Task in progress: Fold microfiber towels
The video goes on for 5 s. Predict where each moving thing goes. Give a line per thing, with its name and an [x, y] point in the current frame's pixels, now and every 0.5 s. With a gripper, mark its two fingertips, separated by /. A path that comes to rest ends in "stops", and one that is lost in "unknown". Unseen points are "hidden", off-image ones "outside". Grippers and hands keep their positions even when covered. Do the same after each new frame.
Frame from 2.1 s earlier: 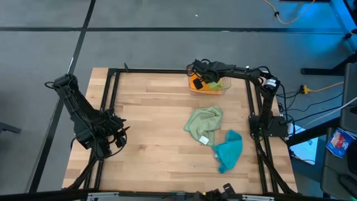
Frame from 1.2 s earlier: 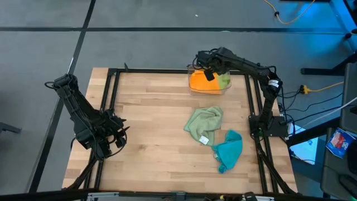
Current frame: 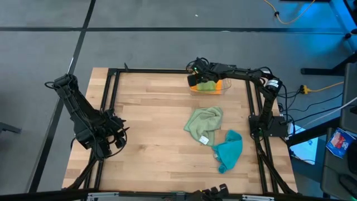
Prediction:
robot's left gripper: [126, 121]/[129, 127] [126, 121]/[129, 127] [128, 121]/[131, 128] [132, 122]/[135, 128] stops
robot's right gripper: [197, 78]/[202, 77] [190, 77]/[195, 75] [202, 91]/[206, 86] [214, 119]/[215, 113] [204, 135]/[206, 130] [201, 152]/[202, 146] [197, 156]/[197, 150] [195, 157]/[195, 150] [203, 159]/[204, 152] [204, 153]/[205, 147] [205, 150]/[206, 144]

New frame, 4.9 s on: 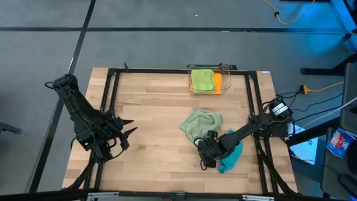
sage green towel: [201, 126] [201, 126] [199, 124] [195, 125] [187, 126] [177, 133] stops
robot's left gripper: [134, 121]/[137, 128] [134, 121]/[138, 127] [135, 118]/[139, 124] [143, 110]/[147, 116] [157, 114]/[159, 121] [158, 118]/[159, 125] [158, 127]/[159, 134] [163, 139]/[164, 146] [163, 141]/[164, 148] [170, 143]/[172, 149] [169, 138]/[172, 144]
robot's right gripper: [205, 151]/[206, 144] [205, 143]/[205, 143] [188, 134]/[188, 134] [180, 126]/[180, 126] [176, 122]/[176, 122] [177, 119]/[177, 119] [179, 118]/[179, 118] [179, 113]/[180, 113] [179, 114]/[179, 113] [178, 117]/[178, 116] [178, 117]/[178, 117]

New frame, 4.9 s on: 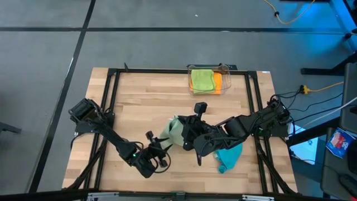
robot's left gripper: [170, 139]/[172, 145] [168, 139]/[171, 144] [169, 142]/[171, 147] [171, 152]/[173, 157] [179, 157]/[179, 159] [169, 143]/[169, 143] [159, 140]/[159, 140] [157, 134]/[160, 137] [152, 128]/[155, 133] [151, 122]/[154, 127] [155, 126]/[158, 131]

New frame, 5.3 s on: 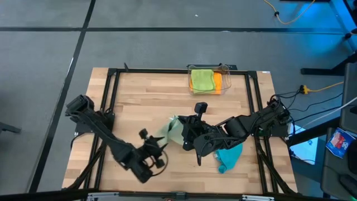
sage green towel: [175, 132] [175, 132] [176, 131] [176, 131] [174, 131] [174, 131] [173, 132] [172, 134] [170, 135] [167, 134] [164, 133]
robot's left gripper: [164, 137]/[167, 142] [165, 129]/[168, 134] [167, 116]/[171, 121] [163, 117]/[167, 121] [157, 121]/[160, 126] [150, 126]/[153, 131] [143, 130]/[146, 134] [141, 130]/[143, 134] [141, 131]/[141, 131] [139, 125]/[139, 125] [133, 117]/[133, 117]
robot's right gripper: [178, 117]/[178, 117] [178, 117]/[178, 117] [178, 117]/[178, 117] [178, 117]/[178, 117] [178, 117]/[178, 117] [178, 117]/[178, 117] [178, 117]/[178, 117] [178, 117]/[178, 117] [177, 124]/[177, 123] [177, 124]/[177, 123] [184, 123]/[184, 122]

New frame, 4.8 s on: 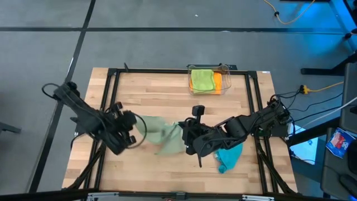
sage green towel: [164, 133] [164, 132] [162, 113] [164, 119] [165, 124] [161, 110] [158, 101] [158, 99] [159, 102] [161, 111] [160, 122]
robot's left gripper: [137, 121]/[137, 121] [129, 112]/[129, 112] [124, 101]/[124, 101] [128, 106]/[128, 106] [132, 111]/[132, 111] [126, 91]/[126, 91] [120, 83]/[120, 83] [116, 81]/[116, 81] [117, 87]/[117, 87] [120, 97]/[120, 97] [124, 113]/[124, 113]
robot's right gripper: [178, 124]/[178, 123] [189, 121]/[189, 120] [193, 103]/[193, 102] [185, 113]/[185, 113] [182, 109]/[182, 108] [182, 101]/[182, 100] [186, 92]/[186, 92] [190, 89]/[190, 88] [196, 89]/[196, 89] [195, 103]/[195, 102] [195, 122]/[195, 121]

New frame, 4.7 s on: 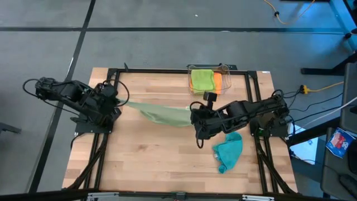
sage green towel: [162, 114] [159, 127] [160, 137] [162, 145] [164, 154] [165, 157] [165, 157] [166, 154] [166, 151] stops
robot's left gripper: [121, 101]/[121, 101] [125, 123]/[125, 123] [118, 141]/[118, 141] [123, 159]/[123, 159] [126, 177]/[126, 177] [126, 179]/[126, 179] [133, 163]/[133, 163] [129, 148]/[129, 148] [126, 139]/[126, 139] [130, 140]/[130, 140] [131, 138]/[131, 139]
robot's right gripper: [195, 112]/[195, 111] [195, 126]/[195, 126] [199, 142]/[199, 141] [197, 159]/[197, 158] [195, 172]/[195, 171] [199, 170]/[199, 169] [190, 159]/[191, 158] [191, 150]/[191, 149] [194, 141]/[194, 141] [194, 138]/[194, 138] [196, 138]/[197, 136]

